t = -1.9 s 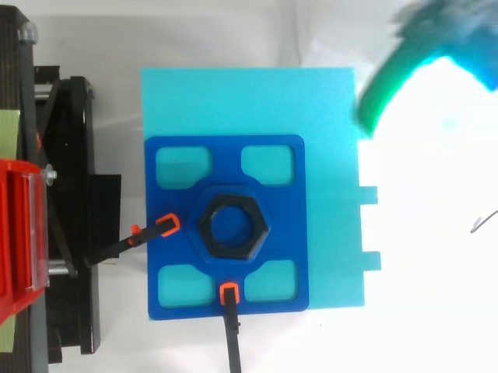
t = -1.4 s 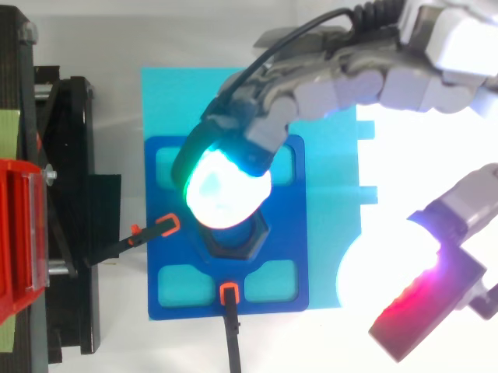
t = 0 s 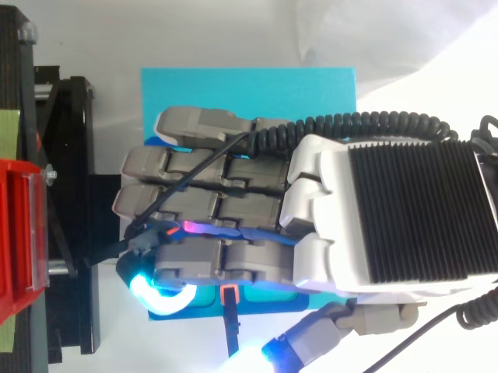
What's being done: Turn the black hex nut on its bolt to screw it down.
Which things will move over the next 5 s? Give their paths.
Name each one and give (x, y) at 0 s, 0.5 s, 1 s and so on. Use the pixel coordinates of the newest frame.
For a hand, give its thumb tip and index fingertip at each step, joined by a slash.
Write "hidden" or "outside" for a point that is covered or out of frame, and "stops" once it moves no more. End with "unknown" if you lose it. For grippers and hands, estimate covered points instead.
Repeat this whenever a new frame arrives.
five-fingered robot hand: (237, 371)/(160, 294) (232, 371)/(165, 294) (209, 371)/(156, 291) (205, 371)/(154, 296) (211, 362)/(160, 282) (219, 349)/(168, 264) (227, 336)/(176, 246) (235, 322)/(179, 233) (243, 309)/(183, 220) (244, 307)/(180, 216) (221, 353)/(161, 263)

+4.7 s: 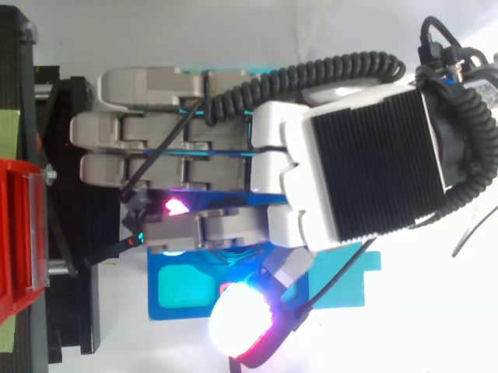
five-fingered robot hand: (235, 323)/(170, 228) (212, 371)/(156, 286) (212, 371)/(163, 312) (214, 370)/(168, 292) (218, 359)/(173, 274) (226, 345)/(181, 259) (229, 329)/(185, 245) (241, 290)/(189, 211) (241, 312)/(180, 245) (239, 350)/(167, 296) (237, 371)/(163, 340)

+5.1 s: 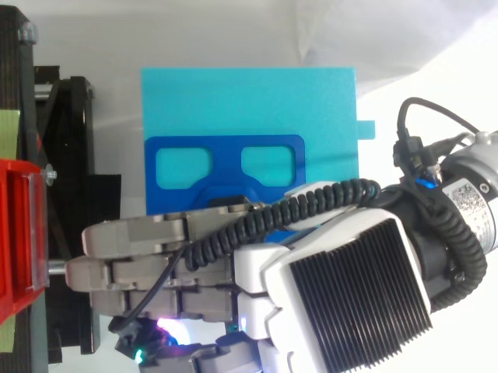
five-fingered robot hand: (237, 371)/(165, 347) (241, 371)/(175, 326) (231, 371)/(171, 309) (225, 371)/(167, 302) (230, 367)/(167, 296) (237, 350)/(177, 276) (245, 325)/(186, 248) (253, 295)/(189, 219) (239, 319)/(171, 236) (224, 361)/(162, 280) (227, 370)/(171, 296)

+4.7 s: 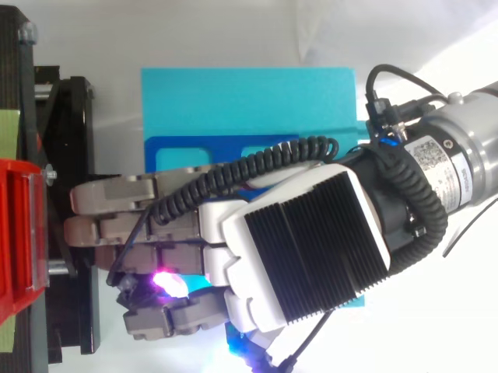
five-fingered robot hand: (223, 371)/(163, 297) (230, 368)/(176, 295) (231, 357)/(179, 281) (233, 343)/(182, 265) (237, 319)/(182, 241) (244, 297)/(183, 225) (242, 312)/(177, 238) (241, 328)/(171, 250) (239, 345)/(168, 267) (238, 364)/(169, 291) (242, 360)/(175, 289)

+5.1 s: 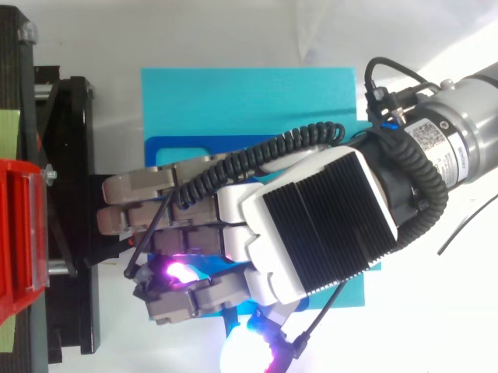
five-fingered robot hand: (243, 356)/(177, 286) (252, 334)/(186, 261) (267, 293)/(195, 223) (281, 276)/(200, 206) (267, 319)/(171, 253) (249, 366)/(146, 305) (247, 371)/(163, 312) (249, 362)/(169, 300) (252, 347)/(177, 284) (257, 328)/(187, 267) (266, 295)/(192, 236)

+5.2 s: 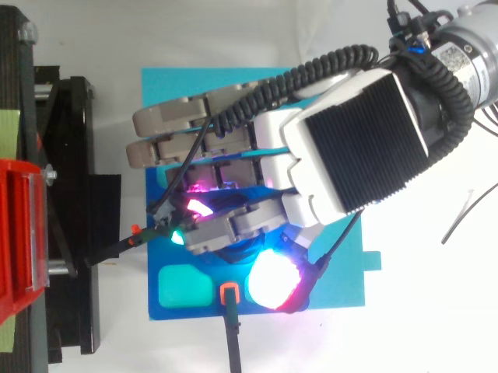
five-fingered robot hand: (270, 281)/(195, 224) (279, 283)/(198, 225) (240, 361)/(140, 300) (233, 371)/(153, 318) (238, 369)/(172, 319) (246, 354)/(176, 299) (257, 332)/(181, 273) (269, 311)/(186, 247) (273, 300)/(183, 232) (269, 303)/(167, 233) (264, 306)/(151, 235)

